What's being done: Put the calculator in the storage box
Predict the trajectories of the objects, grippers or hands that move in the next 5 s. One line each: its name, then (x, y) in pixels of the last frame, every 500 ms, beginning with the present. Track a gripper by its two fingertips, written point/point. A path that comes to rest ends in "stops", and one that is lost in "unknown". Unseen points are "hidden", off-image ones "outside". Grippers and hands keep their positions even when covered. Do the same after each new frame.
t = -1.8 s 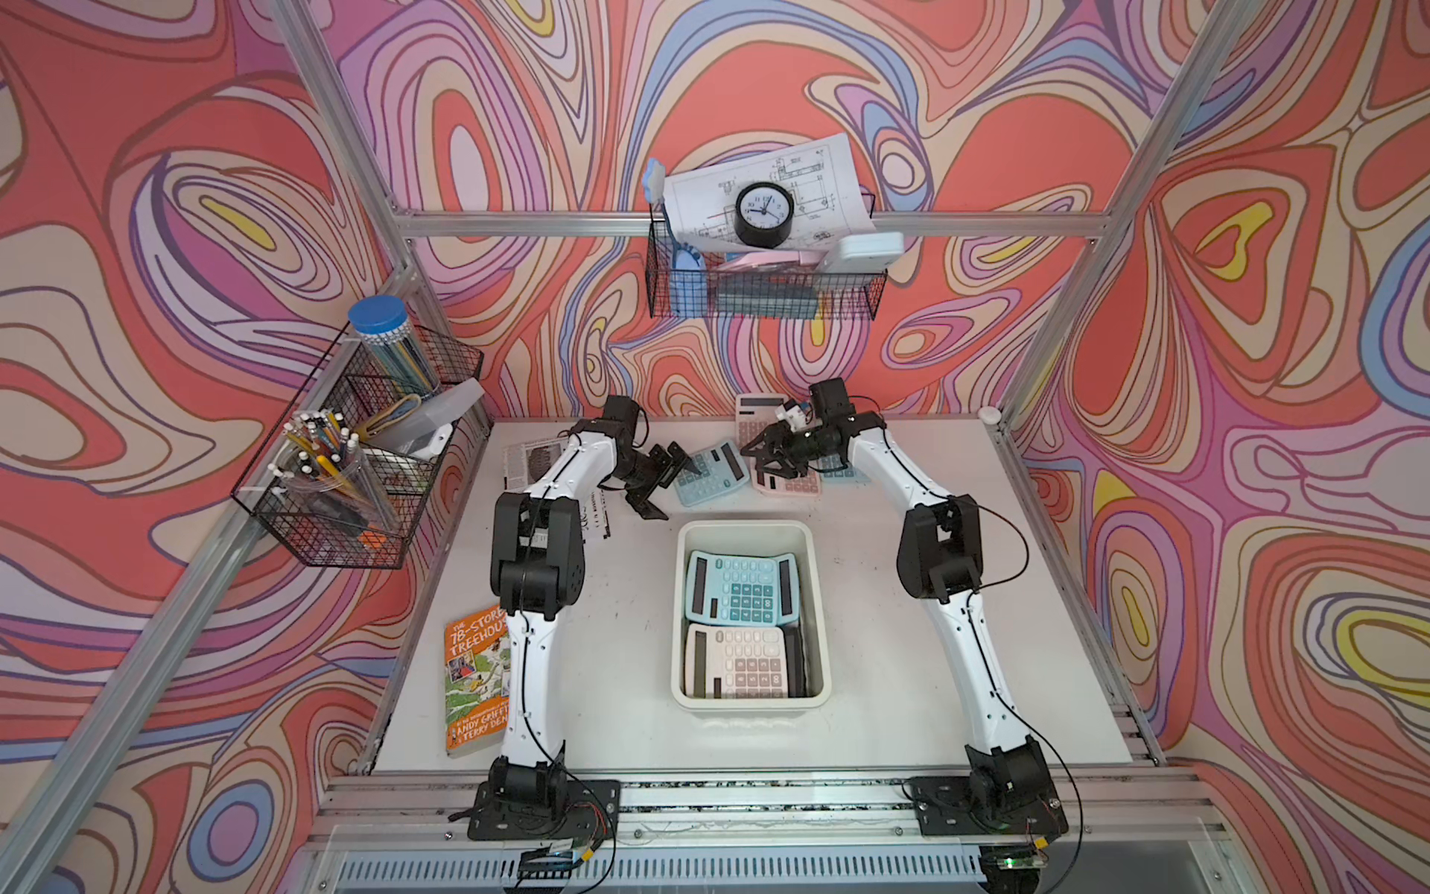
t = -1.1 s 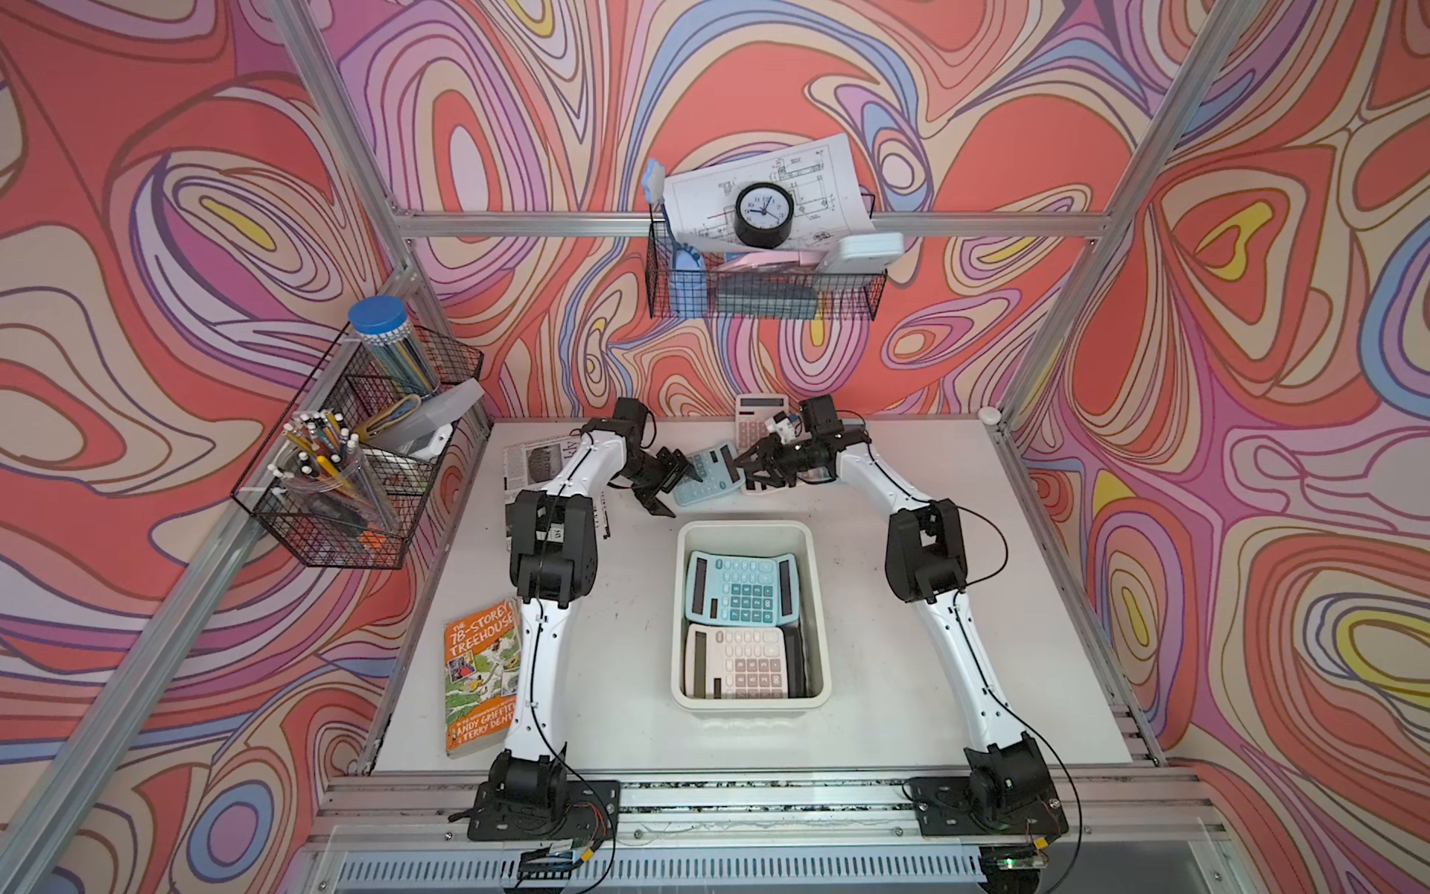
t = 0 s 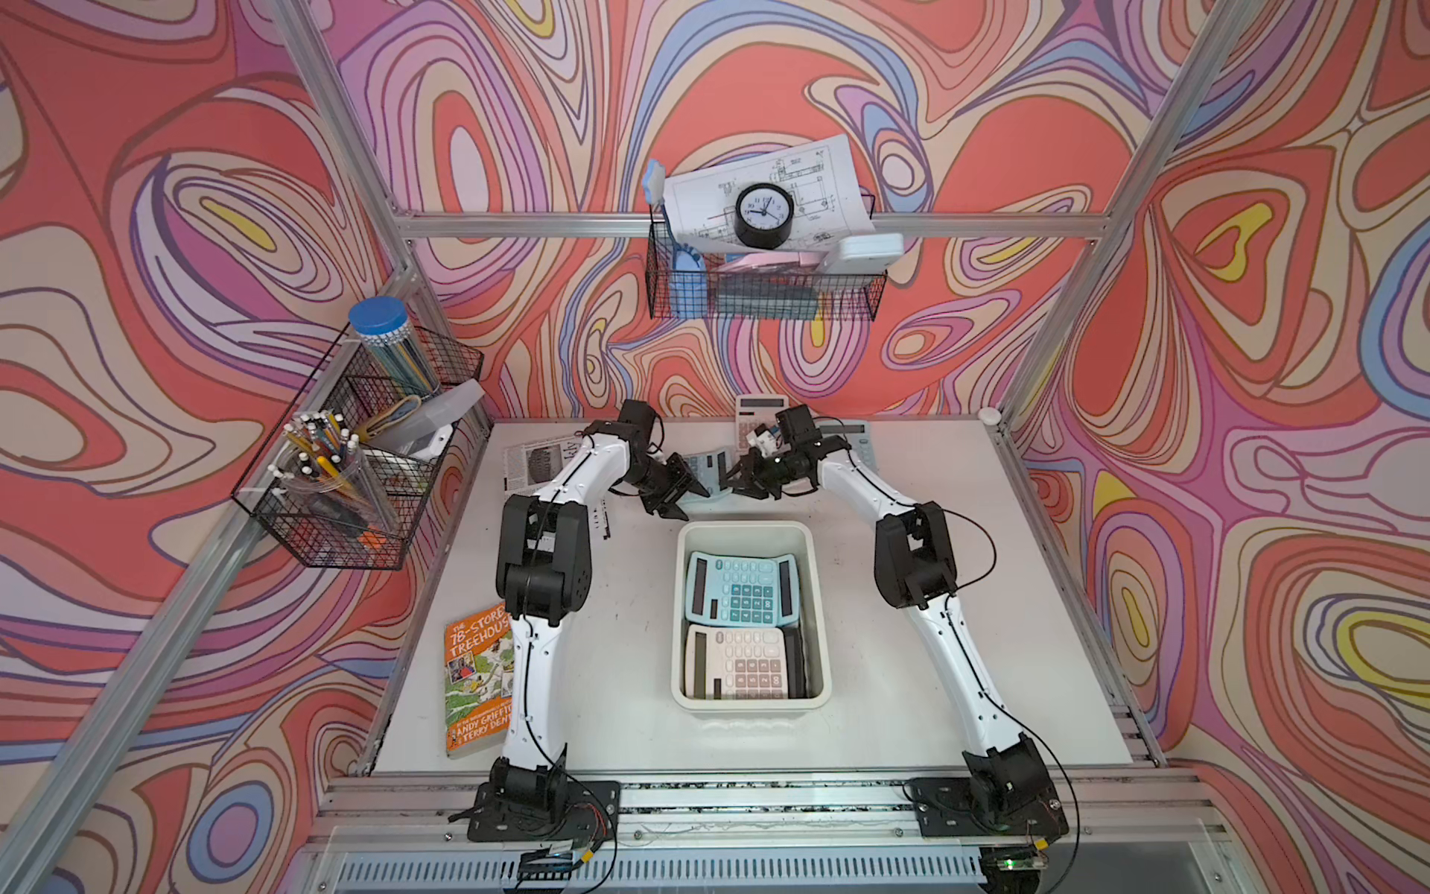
light blue calculator: (706, 474) (708, 481) (713, 460) (719, 454) (744, 492) (755, 532) (753, 559) (751, 581) stops
robot's left gripper: (693, 512)/(710, 495) (685, 519)/(706, 497) (672, 505)/(706, 472) (661, 493)/(699, 456) (652, 498)/(692, 461) (653, 501)/(693, 464) (660, 503)/(697, 464) (657, 505)/(693, 465) (656, 506)/(691, 466) (666, 520)/(700, 481) (686, 519)/(717, 480)
robot's right gripper: (723, 483)/(730, 490) (731, 492)/(733, 495) (737, 473)/(739, 475) (752, 468)/(755, 471) (781, 506)/(785, 509) (792, 542)/(796, 544) (782, 573)/(787, 575) (784, 586)/(790, 588) (782, 568)/(803, 575) (766, 520)/(810, 532) (808, 461)/(849, 489)

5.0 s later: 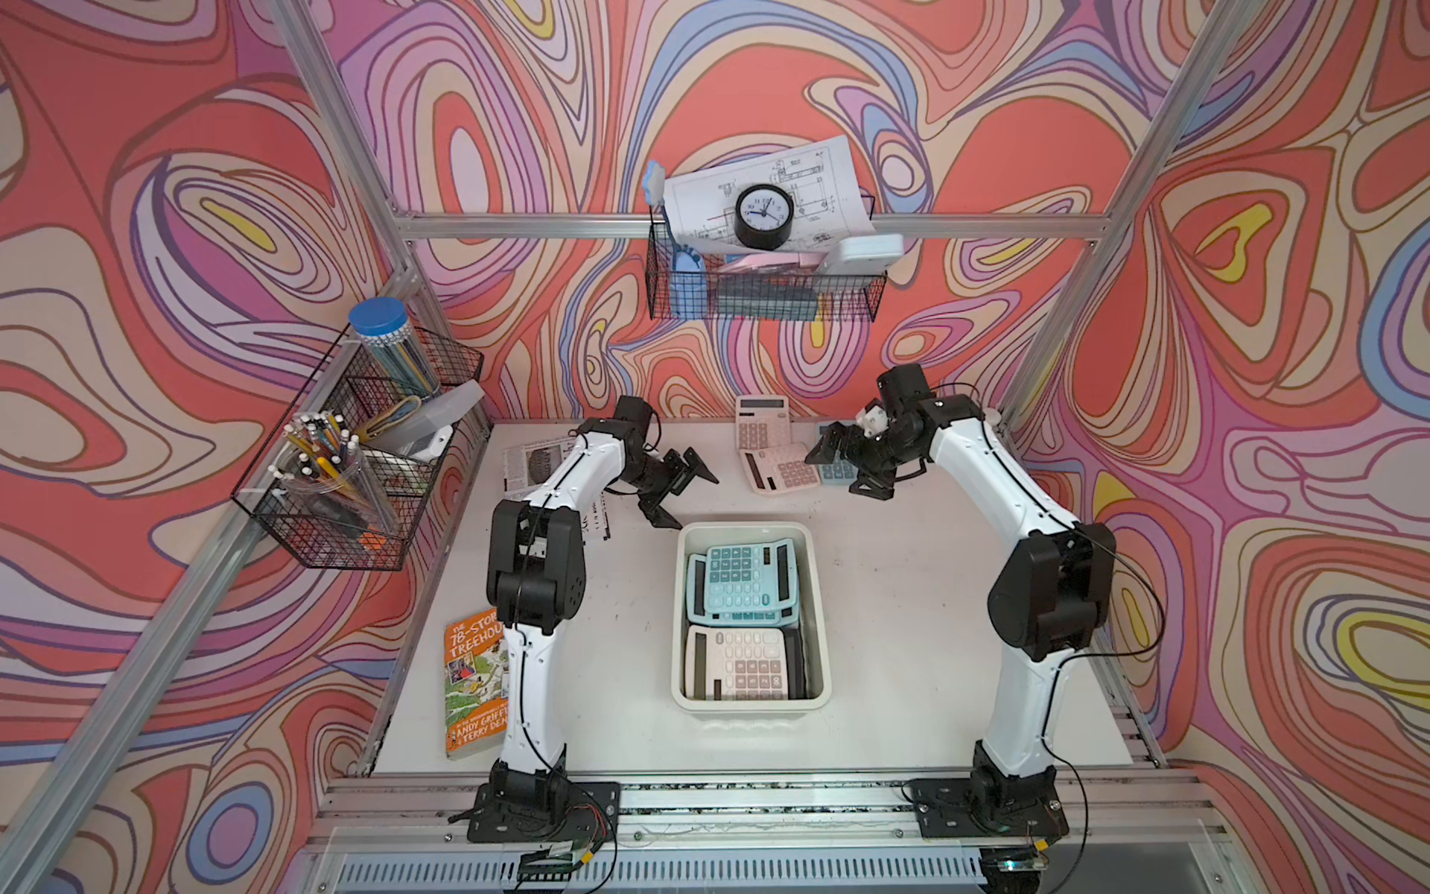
robot's left gripper: (686, 519)/(717, 480) (709, 503)/(731, 464) (745, 496)/(761, 464) (734, 497)/(750, 471) (727, 493)/(736, 480) (719, 484)/(735, 466) (720, 484)/(733, 474) (736, 479)/(736, 478) (735, 474)/(736, 474) (744, 464)/(745, 463) (752, 472)/(753, 472)
robot's right gripper: (808, 461)/(849, 489) (793, 435)/(821, 468) (796, 432)/(817, 467) (788, 455)/(809, 490) (765, 469)/(788, 503) (775, 470)/(804, 501) (786, 492)/(820, 522) (792, 494)/(827, 524) (790, 471)/(823, 501) (816, 444)/(842, 477) (820, 439)/(833, 474)

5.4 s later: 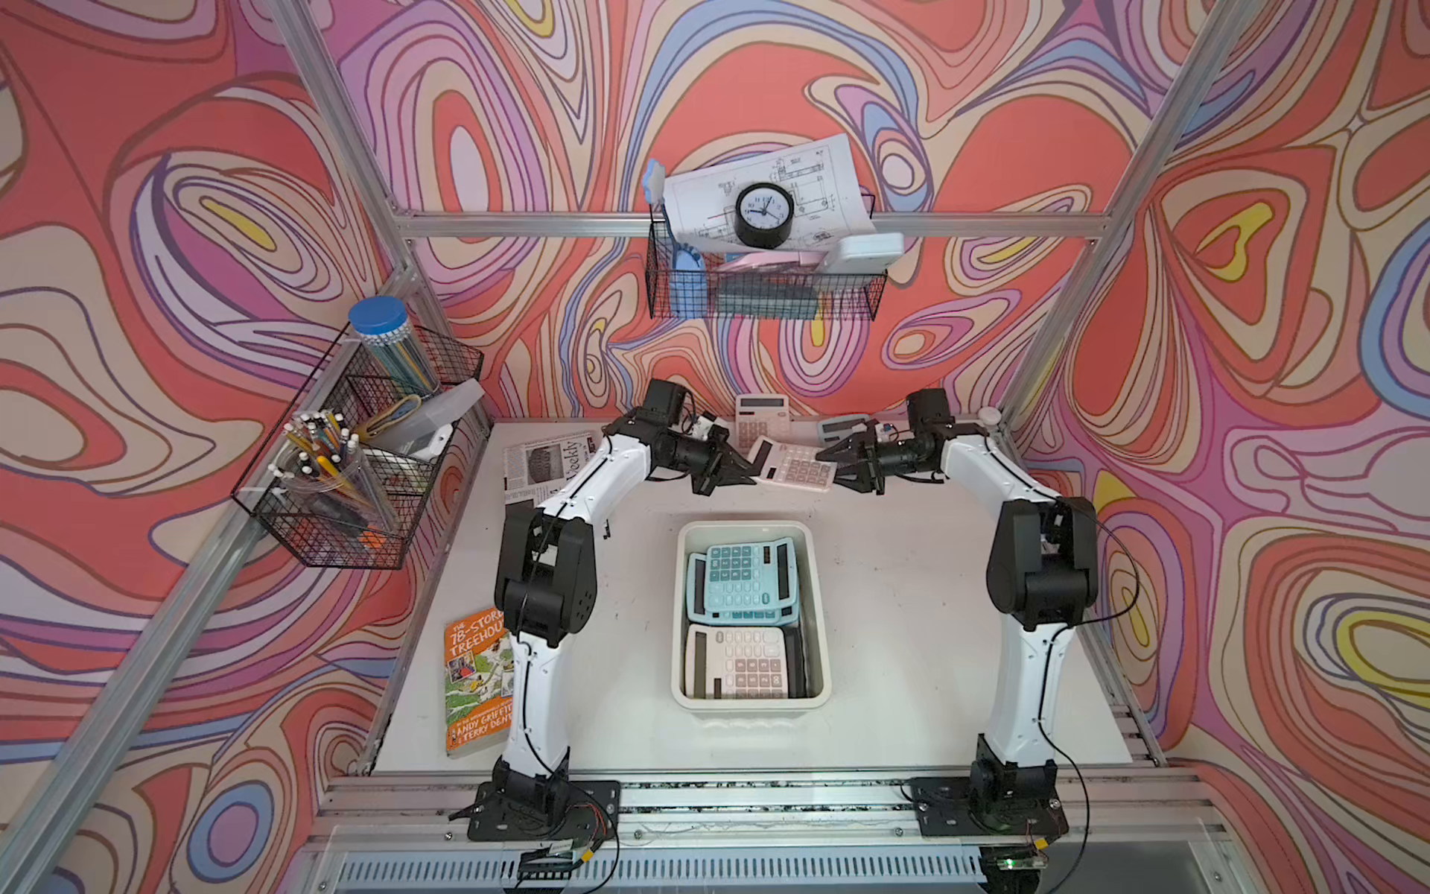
pink calculator: (793, 465) (791, 449) (789, 434) (751, 431) (755, 434) (754, 437) (758, 437) (770, 441) stops
robot's left gripper: (759, 473)/(759, 472) (754, 481)/(765, 462) (753, 484)/(774, 436) (765, 489)/(772, 453) (764, 453)/(765, 437) (762, 446)/(763, 443) (747, 443)/(747, 440) (761, 451)/(761, 448) (771, 450)/(771, 446) (765, 474)/(770, 439) (762, 480)/(766, 439)
robot's right gripper: (819, 458)/(824, 477) (823, 460)/(824, 465) (815, 432)/(816, 438) (778, 435)/(778, 441) (785, 437)/(785, 443) (783, 437)/(783, 459) (809, 433)/(811, 467) (800, 432)/(800, 466) (797, 434)/(795, 447) stops

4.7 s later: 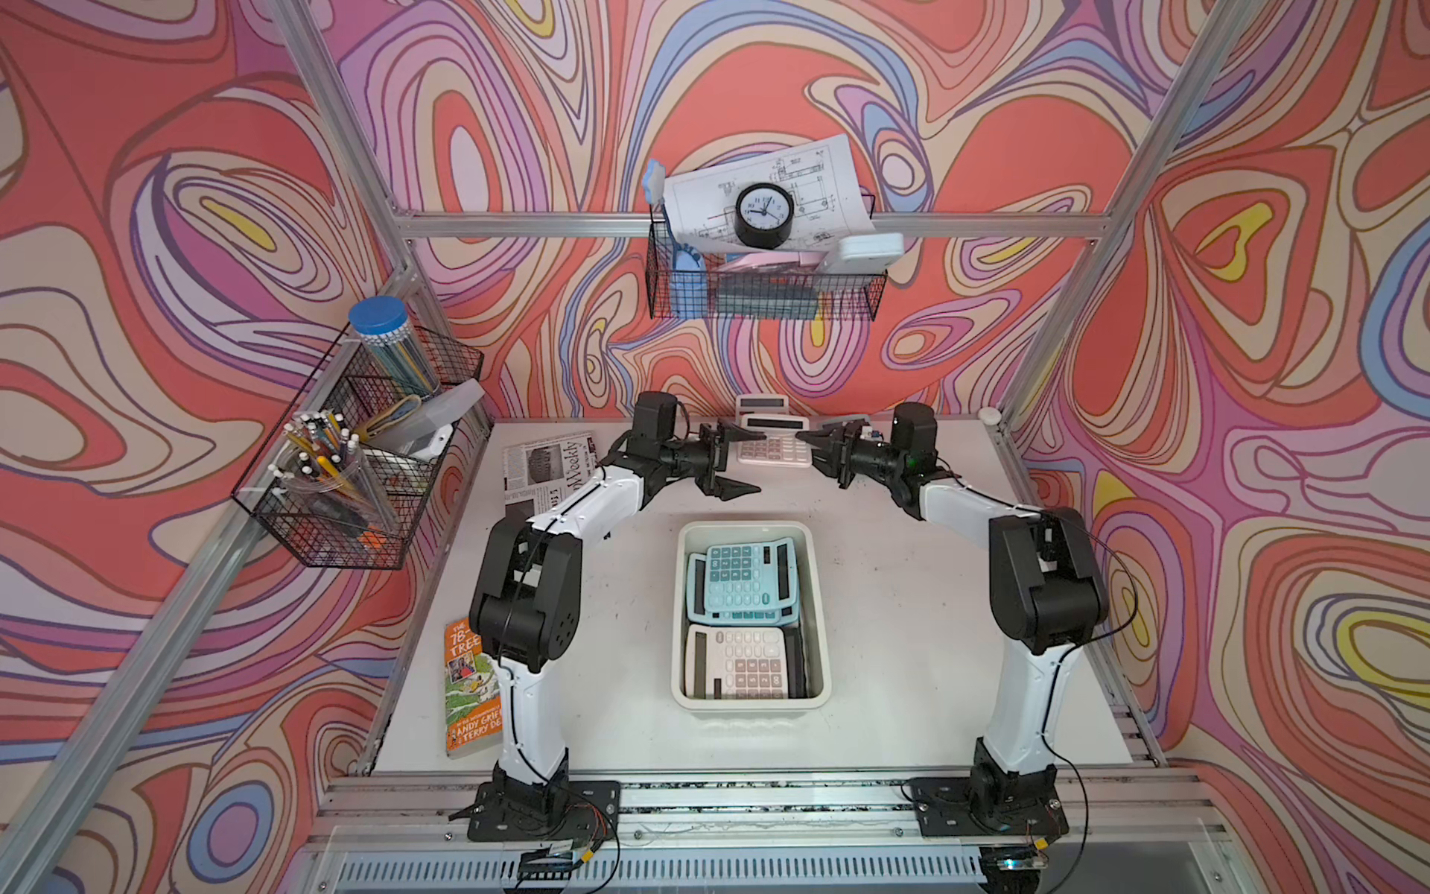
pink calculator: (773, 443) (771, 443) (766, 440) (757, 443) (771, 472) (771, 483) (773, 492) (773, 492) (771, 492) (774, 497) (786, 516)
robot's left gripper: (760, 481)/(765, 438) (772, 479)/(776, 446) (772, 454)/(772, 450) (756, 451)/(756, 446) (759, 484)/(760, 479) (756, 493)/(758, 489) (757, 501)/(758, 496) (758, 502)/(759, 497) (757, 499)/(758, 495) (739, 517)/(751, 477) (717, 516)/(737, 465)
robot's right gripper: (797, 437)/(796, 450) (792, 437)/(792, 449) (788, 442)/(788, 455) (789, 431)/(795, 466) (804, 443)/(821, 473) (805, 472)/(818, 493) (797, 466)/(805, 485) (789, 472)/(797, 493) (787, 481)/(789, 488) (794, 491)/(796, 495) (813, 503)/(817, 508)

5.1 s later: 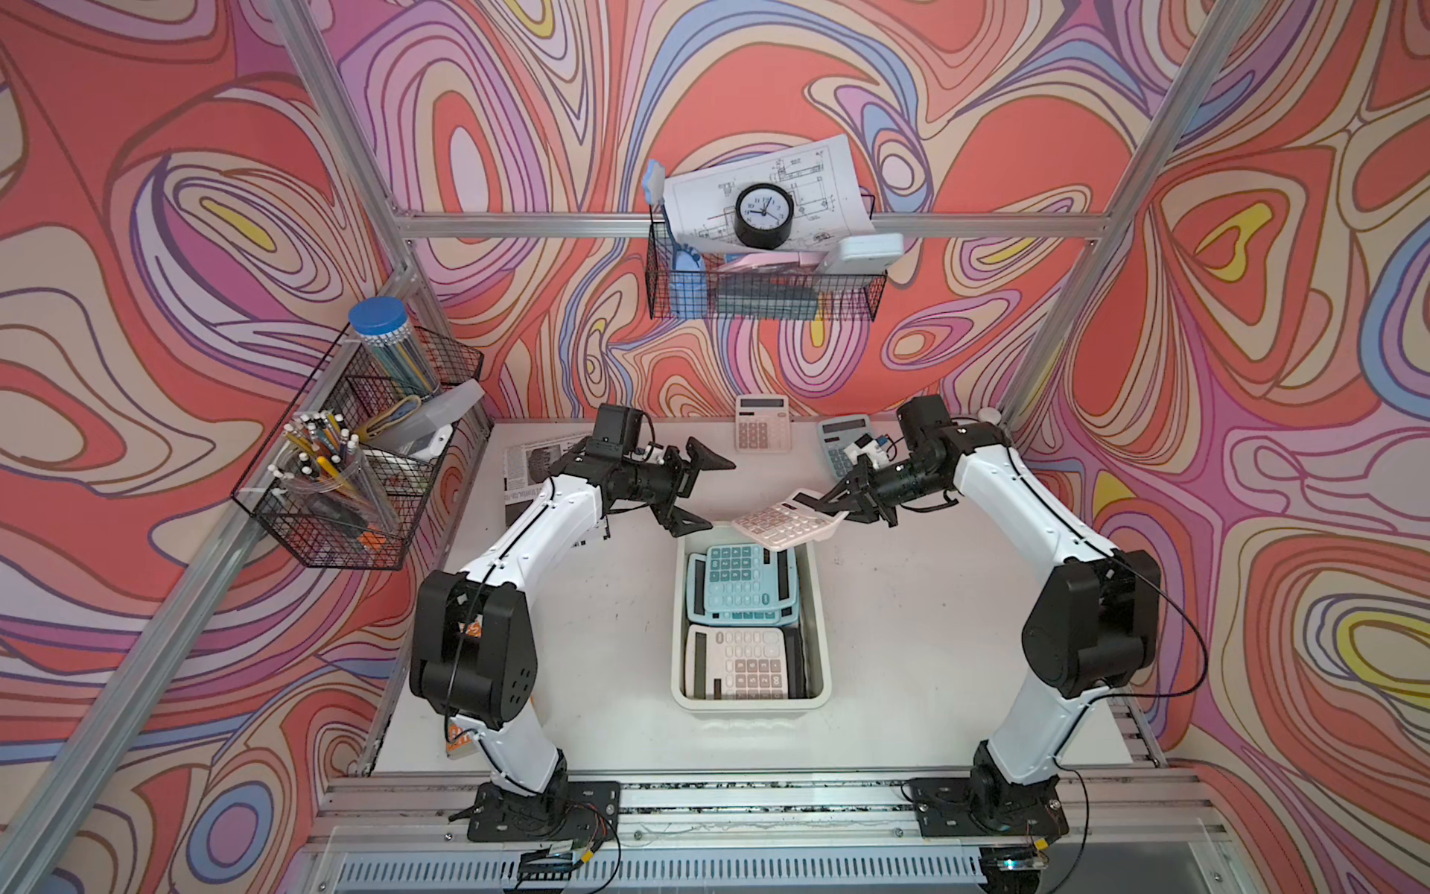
pink calculator: (789, 521) (773, 567) (757, 613) (745, 651) (749, 655) (752, 657) (757, 656) stops
robot's left gripper: (713, 517)/(733, 466) (684, 509)/(704, 458) (666, 519)/(683, 465) (657, 524)/(673, 468) (654, 526)/(670, 471) (646, 533)/(667, 478) (645, 535)/(667, 481) (643, 531)/(667, 478) (646, 558)/(688, 514) (675, 577)/(719, 538) (674, 558)/(711, 522)
robot's right gripper: (818, 509)/(821, 513) (812, 553)/(817, 556) (789, 595)/(795, 598) (774, 622)/(781, 624) (781, 636)/(805, 641) (760, 630)/(783, 632) (776, 642)/(797, 644) (771, 621)/(791, 622) (789, 560)/(828, 567) (781, 529)/(811, 538) (749, 503)/(773, 512)

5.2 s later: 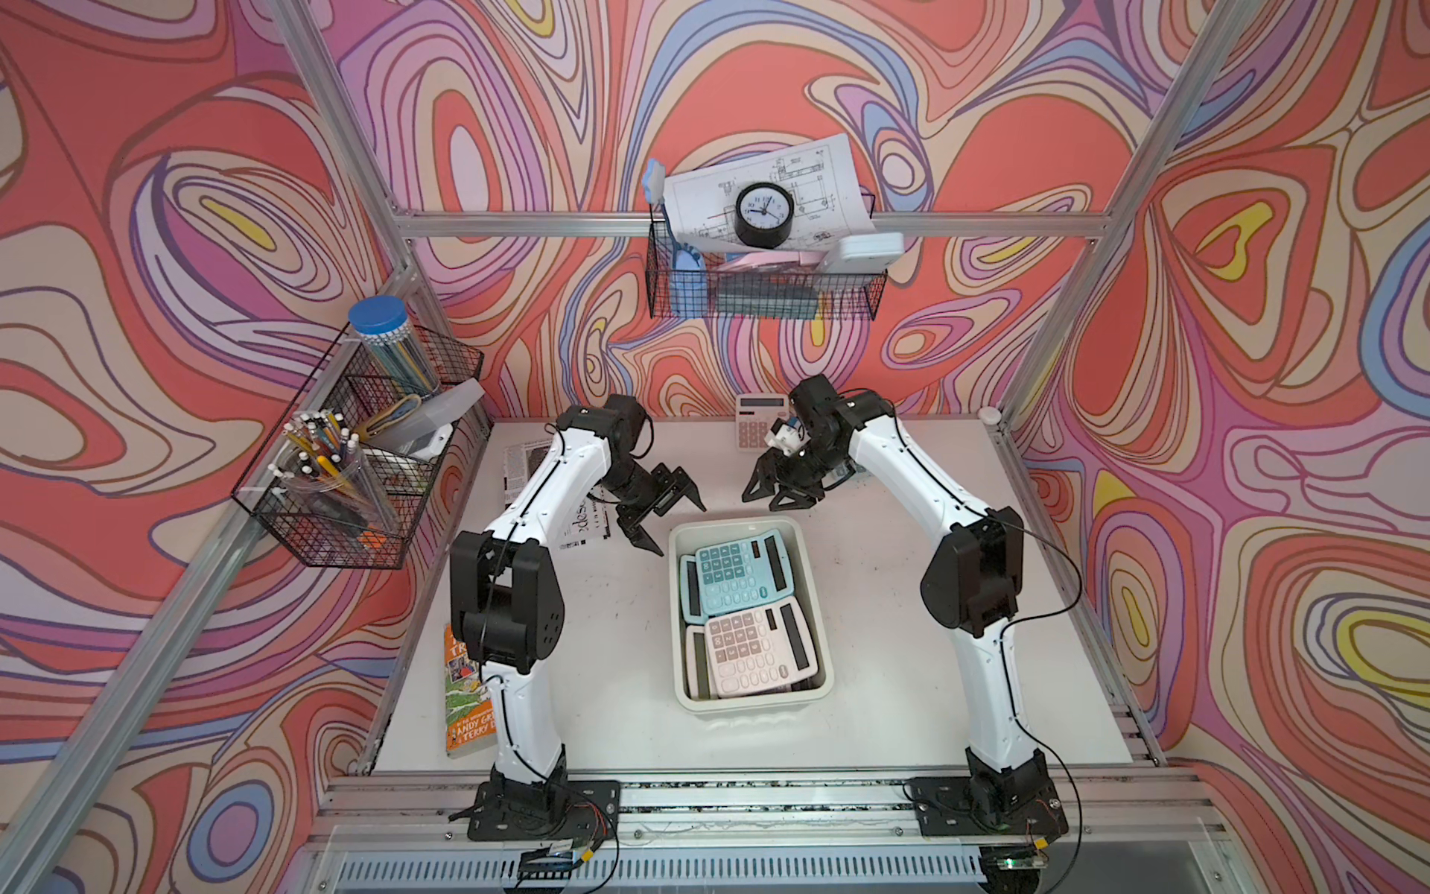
light blue calculator: (744, 572) (742, 574) (732, 569) (717, 564) stops
light blue calculator: (849, 447) (849, 447) (849, 447) (849, 447) (849, 447) (849, 447) (847, 447) (829, 454) (799, 479) (777, 501) (777, 503)
light blue calculator: (731, 586) (729, 586) (720, 582) (707, 578) stops
robot's left gripper: (669, 547)/(705, 510) (667, 576)/(717, 544) (671, 576)/(695, 561) (660, 544)/(678, 531) (646, 506)/(690, 472) (653, 505)/(695, 468) (648, 503)/(688, 464) (652, 507)/(691, 470) (663, 501)/(699, 465) (696, 493)/(732, 464) (713, 506)/(746, 487)
robot's right gripper: (747, 499)/(771, 508) (771, 534)/(805, 545) (772, 538)/(790, 544) (752, 518)/(773, 527) (823, 438)/(841, 457) (867, 409)/(875, 434) (865, 409)/(869, 433) (845, 412)/(853, 437) (791, 443)/(805, 458) (773, 469)/(788, 484) (804, 478)/(823, 499)

